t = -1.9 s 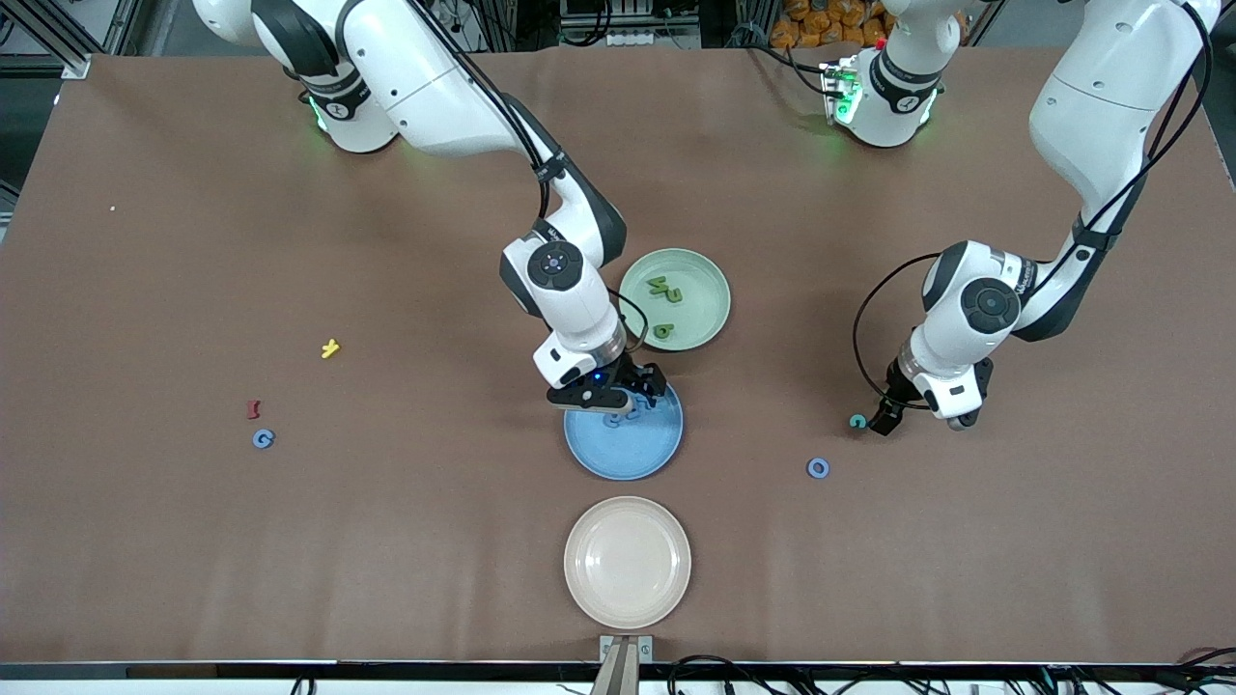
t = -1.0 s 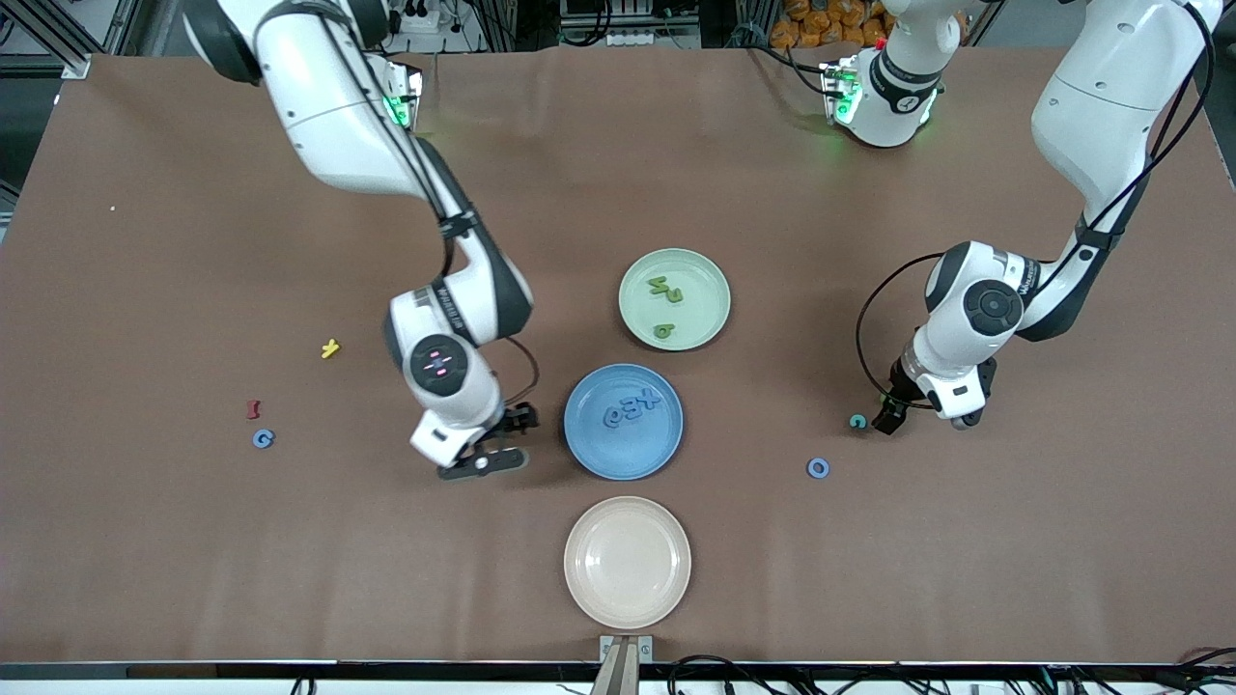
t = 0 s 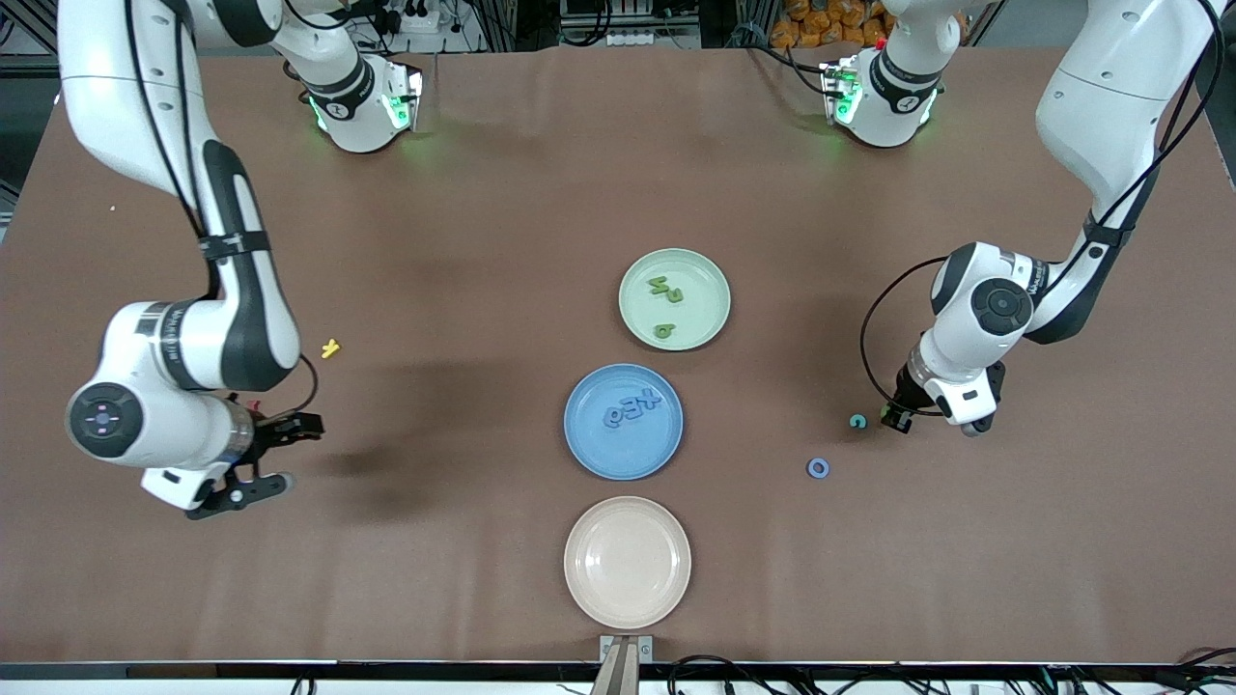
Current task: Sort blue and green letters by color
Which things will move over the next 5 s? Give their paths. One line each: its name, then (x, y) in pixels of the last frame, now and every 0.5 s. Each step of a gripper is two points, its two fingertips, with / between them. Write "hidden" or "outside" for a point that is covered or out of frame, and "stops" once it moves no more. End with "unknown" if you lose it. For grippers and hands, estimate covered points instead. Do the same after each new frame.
blue letter G: hidden (263, 438) (263, 438) (263, 438) (263, 438) (263, 438) (266, 440) (279, 446) (292, 452) (354, 452) (432, 450)
robot's left gripper: (887, 423)/(892, 410) (843, 424)/(849, 411) (726, 361)/(736, 350) (702, 325)/(713, 315) (659, 277)/(671, 268) (651, 266)/(671, 252) (644, 288)/(683, 260) (719, 383)/(753, 346) (806, 414)/(838, 371) (864, 391)/(906, 349) (872, 365)/(920, 326)
robot's right gripper: (259, 452)/(316, 434) (216, 456)/(272, 440) (225, 445)/(278, 430) (226, 440)/(278, 426) (234, 440)/(286, 427) (239, 439)/(288, 426) (248, 440)/(269, 435) (254, 441)/(274, 436) (273, 452)/(292, 447) (342, 456)/(361, 454) (423, 448)/(443, 449)

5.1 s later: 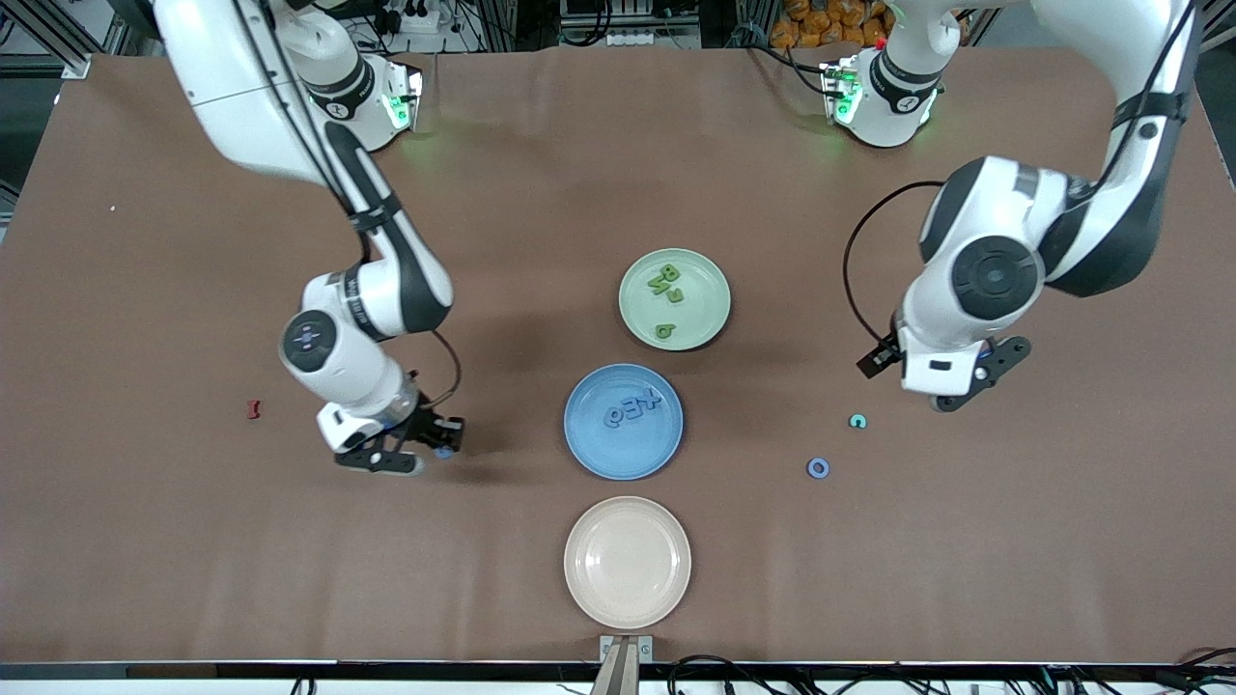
blue letter G: (444, 450) (517, 428) (589, 406) (622, 425) stops
robot's left gripper: (877, 361)/(926, 323) (907, 306)/(964, 277) (910, 303)/(969, 279) (967, 328)/(1033, 308) (986, 272)/(1067, 271) (1015, 236)/(1101, 237) (1017, 244)/(1102, 244) (1019, 242)/(1104, 244) (1008, 241)/(1092, 244) (996, 239)/(1081, 244) (996, 239)/(1081, 244)
robot's right gripper: (438, 444)/(458, 446) (519, 416)/(539, 419) (585, 397)/(604, 399) (587, 389)/(630, 393) (539, 397)/(591, 403) (437, 436)/(490, 438) (320, 472)/(376, 473) (231, 452)/(292, 454) (153, 382)/(222, 385) (110, 318)/(186, 320) (83, 289)/(162, 292)

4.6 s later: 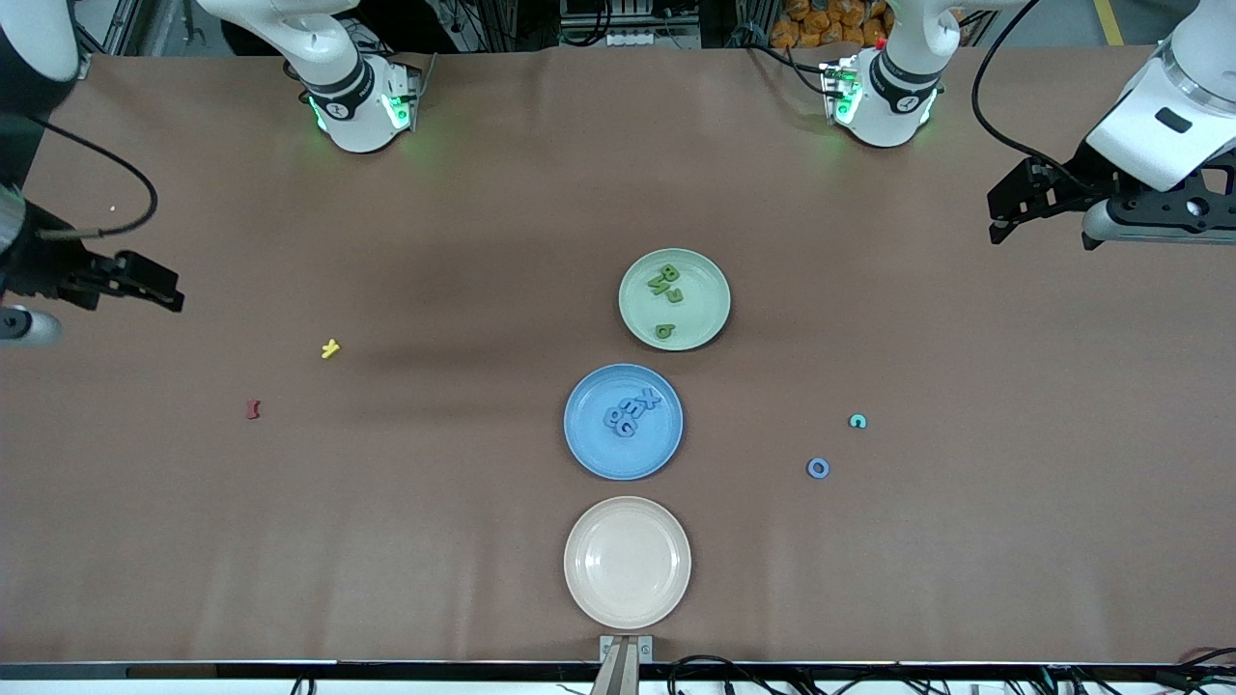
robot's right gripper: (103, 305)/(180, 307) (74, 292)/(153, 296) (41, 293)/(119, 301) (53, 294)/(130, 301) stops

